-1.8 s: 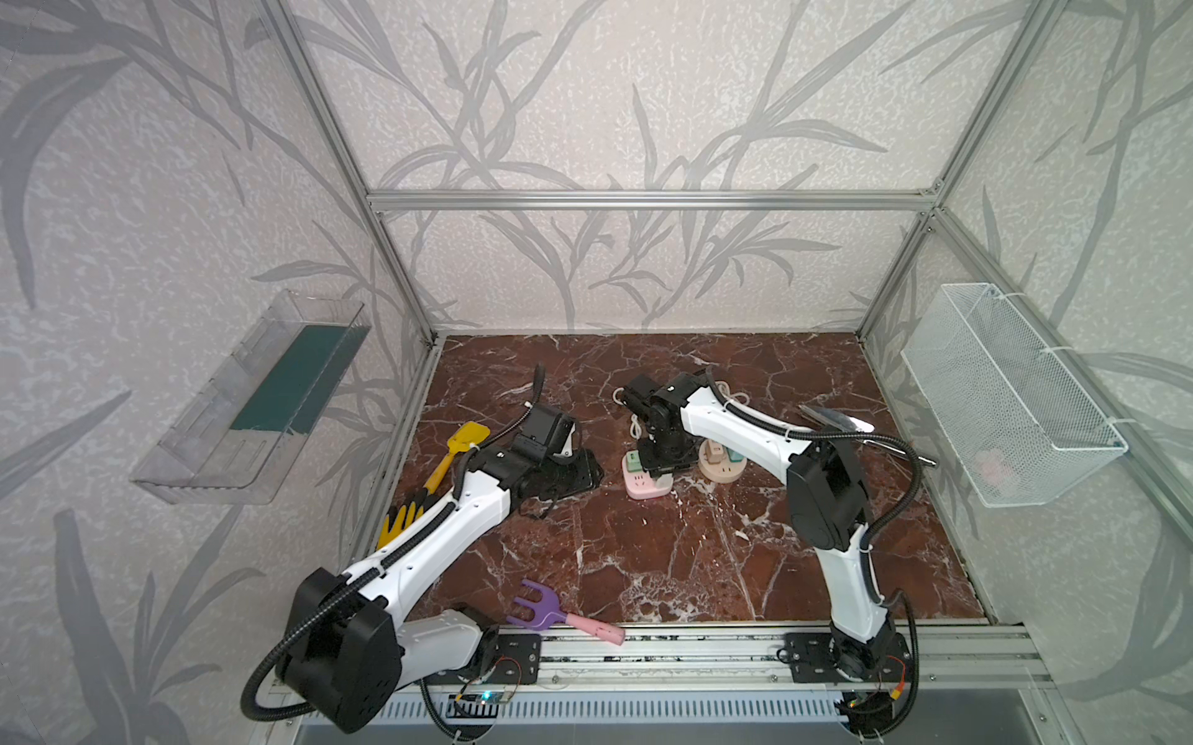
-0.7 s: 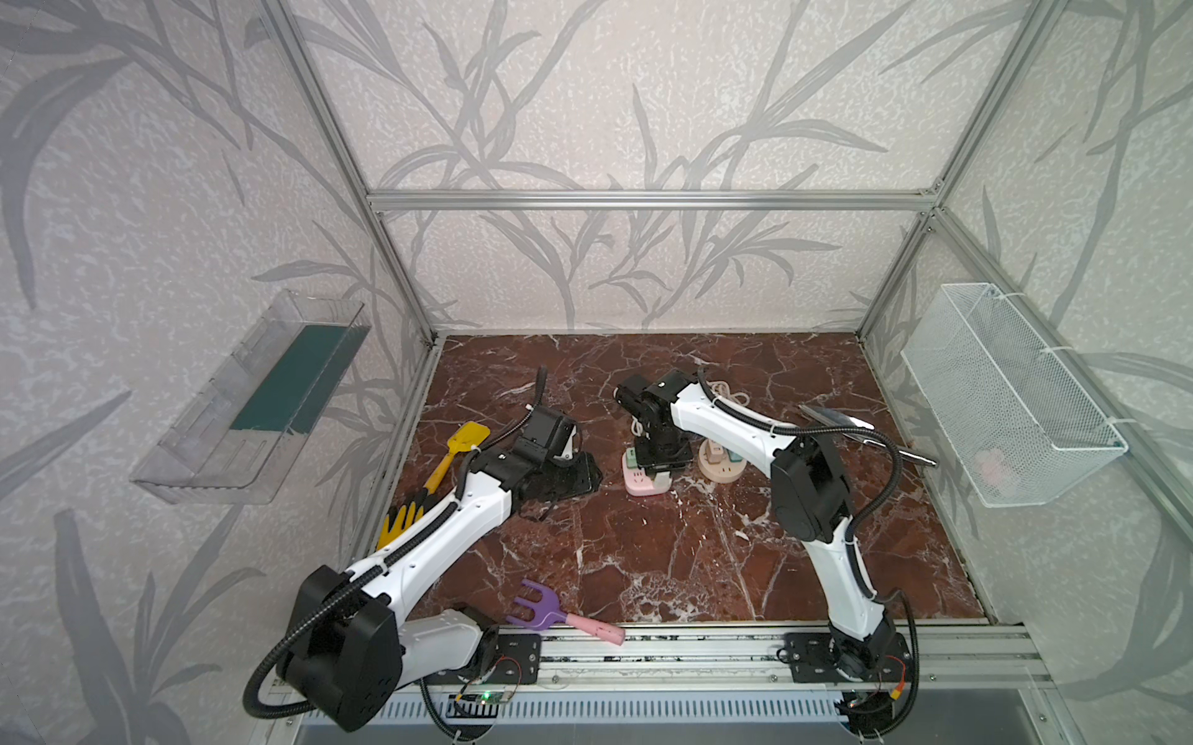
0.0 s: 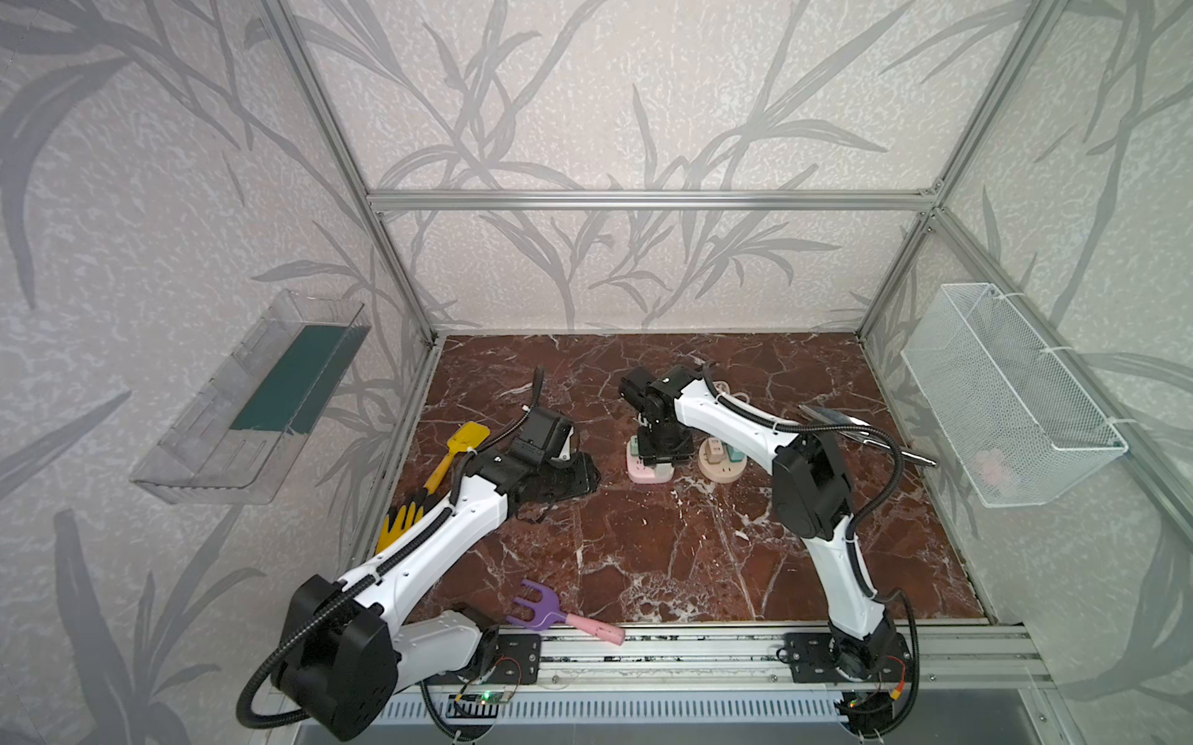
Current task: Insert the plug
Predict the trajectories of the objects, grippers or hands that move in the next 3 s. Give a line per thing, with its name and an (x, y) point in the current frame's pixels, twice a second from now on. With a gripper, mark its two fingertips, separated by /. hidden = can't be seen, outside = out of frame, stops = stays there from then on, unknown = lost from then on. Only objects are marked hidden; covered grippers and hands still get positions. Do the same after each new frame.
left gripper: (595, 464)/(596, 482) (595, 464)/(596, 482) (568, 451)/(576, 462) (515, 446)/(527, 451) (492, 445)/(504, 449) (505, 441)/(516, 442) (511, 436)/(522, 436)
right gripper: (652, 464)/(671, 462) (649, 449)/(677, 447) (724, 486)/(733, 468) (738, 490)/(741, 470) (757, 483)/(759, 465) (764, 478)/(768, 462) (762, 464)/(768, 451)

